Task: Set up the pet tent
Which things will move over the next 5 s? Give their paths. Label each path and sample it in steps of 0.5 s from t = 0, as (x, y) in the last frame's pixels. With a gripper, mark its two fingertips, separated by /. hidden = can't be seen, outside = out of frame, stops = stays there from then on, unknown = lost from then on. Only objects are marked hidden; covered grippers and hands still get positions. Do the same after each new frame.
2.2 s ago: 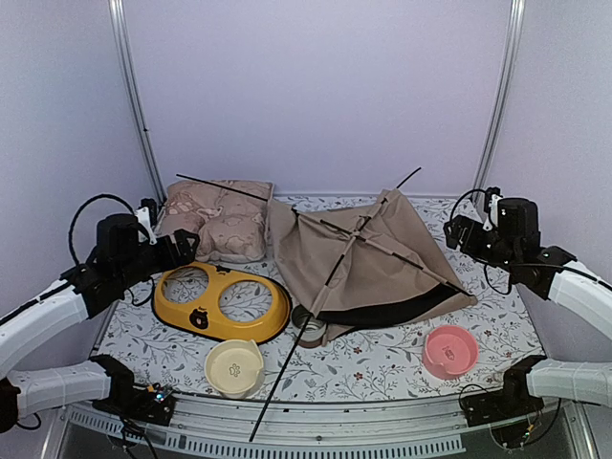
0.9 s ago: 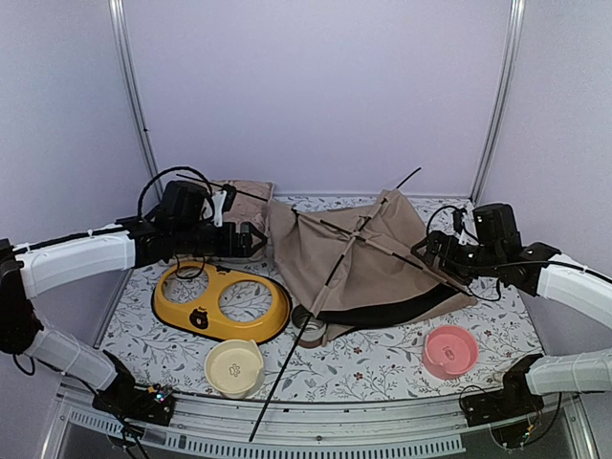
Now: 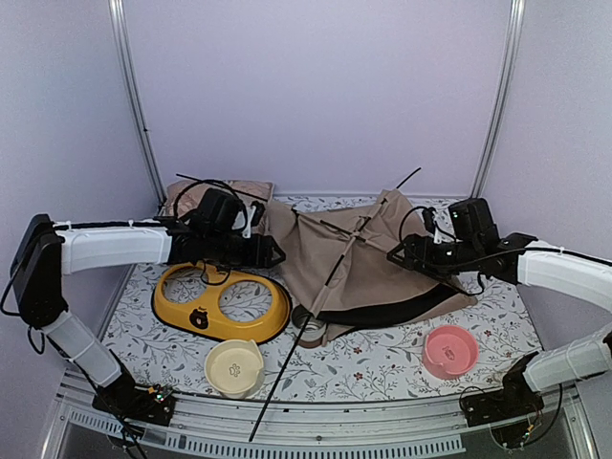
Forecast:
beige pet tent with black poles: (361, 265) (361, 265) (361, 265) (361, 260) (361, 249) (365, 232) (362, 188) (333, 157) (331, 130) (346, 158) (371, 207)
robot's left gripper: (265, 260)/(285, 259) (266, 263)/(284, 263) (255, 241)/(274, 241) (253, 199)/(273, 199) (256, 172)/(277, 176) (251, 143)/(272, 150) (247, 141)/(267, 151) (242, 140)/(262, 152) (232, 139)/(254, 151) (239, 160)/(261, 172) (247, 222)/(268, 235)
robot's right gripper: (388, 257)/(413, 267) (350, 273)/(372, 283) (333, 248)/(353, 261) (337, 250)/(346, 256) (343, 239)/(346, 240) (348, 209)/(351, 210) (356, 191)/(359, 190) (356, 155)/(359, 154) (353, 133)/(356, 132) (383, 157)/(386, 155) (392, 198)/(394, 197)

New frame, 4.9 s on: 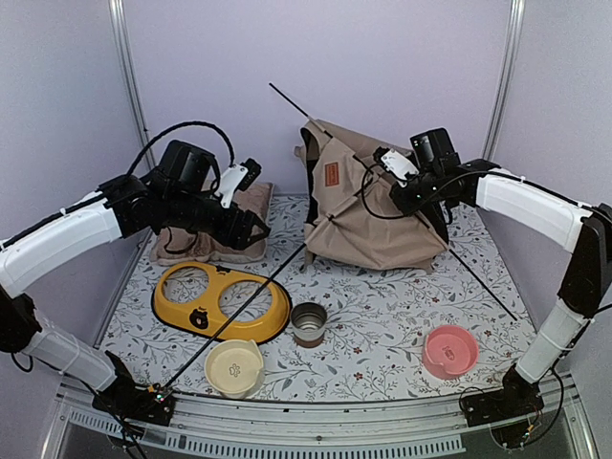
beige pet tent with black poles: (371, 202) (375, 243) (375, 244) (375, 244) (376, 242) (384, 232) (399, 221) (414, 211) stops
robot's left gripper: (248, 221)/(269, 233) (249, 267)/(268, 279) (250, 337)/(265, 349) (250, 360)/(261, 368) (255, 364)/(255, 364) (278, 335)/(279, 336) (309, 297)/(310, 298) (338, 283)/(338, 283) (346, 277)/(347, 277) (348, 273)/(349, 273) (329, 248)/(344, 253)
robot's right gripper: (392, 195)/(394, 193) (382, 205)/(396, 196) (370, 222)/(390, 217) (357, 236)/(375, 235) (356, 236)/(374, 236) (363, 226)/(381, 228) (371, 248)/(384, 251) (325, 311)/(336, 307) (309, 321)/(318, 319) (314, 321)/(315, 321) (324, 319)/(325, 319)

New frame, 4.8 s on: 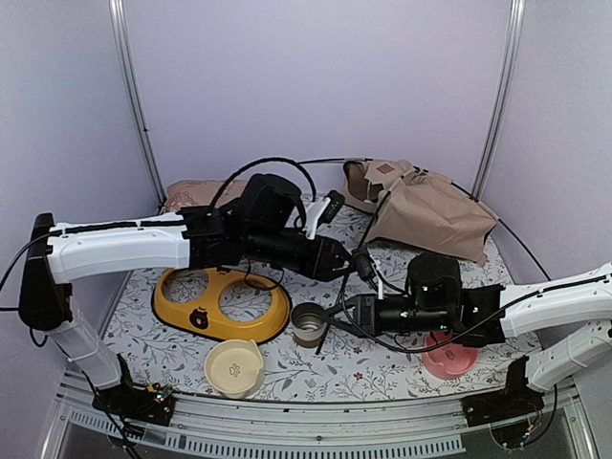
beige pet tent with black poles: (418, 208) (418, 208) (418, 207) (419, 205) (419, 205) (419, 204) (419, 203) (414, 203) (399, 205) (382, 203) (369, 197)
robot's left gripper: (343, 262)/(356, 265) (300, 220)/(315, 223) (324, 242)/(336, 247) (341, 236)/(351, 242) (349, 245)/(355, 252) (359, 233)/(364, 238) (362, 235)/(364, 238) (362, 241)/(362, 241) (349, 263)/(350, 263) (336, 290)/(336, 290) (329, 289)/(329, 289)
robot's right gripper: (322, 317)/(323, 317) (324, 316)/(325, 316) (334, 312)/(335, 312) (341, 312)/(342, 312) (342, 313)/(343, 313) (343, 312)/(344, 312) (344, 314)/(345, 314) (346, 310)/(347, 311) (347, 332)/(347, 333) (335, 341)/(336, 342) (326, 300)/(327, 300)

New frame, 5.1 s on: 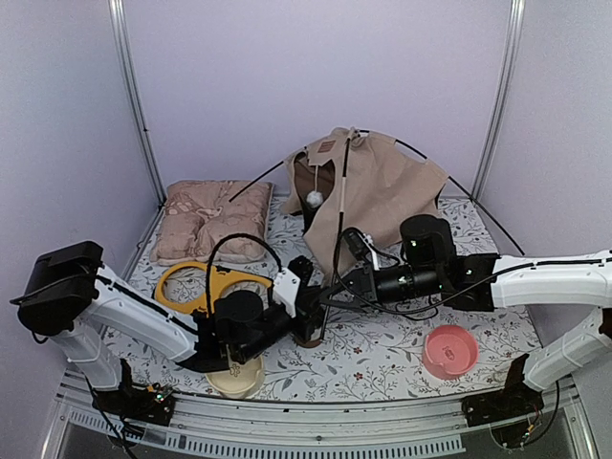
robot's left gripper: (328, 292)/(329, 292) (323, 295)/(323, 295) (322, 302)/(322, 302) (319, 304)/(320, 304) stops
robot's right gripper: (322, 296)/(323, 297) (320, 278)/(321, 279) (319, 260)/(320, 261) (322, 252)/(322, 252) stops

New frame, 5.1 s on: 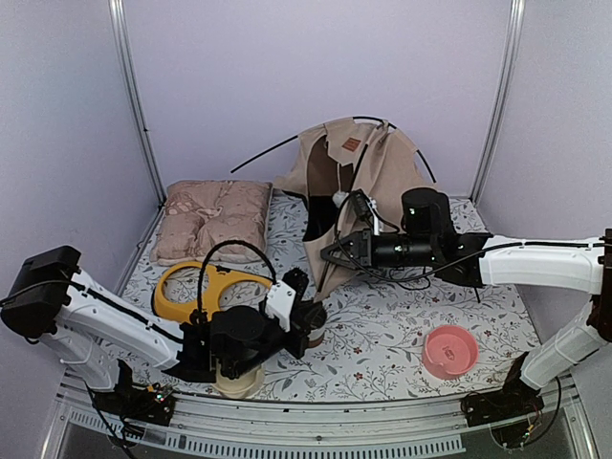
beige pet tent with black poles: (359, 193) (359, 193) (358, 193) (357, 192) (357, 190) (360, 185) (360, 182) stops
robot's left gripper: (321, 308)/(321, 308) (321, 309)/(321, 309) (319, 305)/(319, 306) (315, 303)/(316, 304) (311, 298)/(313, 301) (313, 286)/(321, 292) (308, 284)/(316, 289) (319, 271)/(327, 275) (303, 279)/(312, 284) (309, 278)/(315, 283) (313, 278)/(313, 278)

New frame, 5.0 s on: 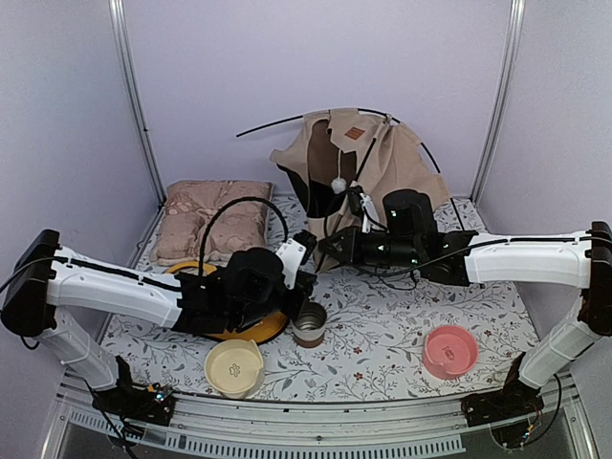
beige pet tent with black poles: (361, 179) (359, 176) (355, 178) (354, 176) (356, 173) (341, 165) (322, 160) (307, 156) (298, 154) stops
robot's left gripper: (313, 278)/(313, 278) (305, 270)/(305, 270) (302, 256)/(312, 261) (300, 258)/(314, 266) (308, 255)/(309, 256) (276, 214)/(277, 215) (245, 189)/(247, 189) (219, 189)/(220, 189) (212, 190)/(213, 191) stops
robot's right gripper: (321, 245)/(322, 245) (314, 240)/(316, 241) (308, 246)/(310, 246) (306, 243)/(308, 243) (305, 238)/(308, 238) (315, 219)/(342, 212) (406, 180)/(437, 180) (419, 225)/(444, 226) (417, 233)/(437, 232) (406, 212)/(418, 210) (407, 216)/(408, 216)

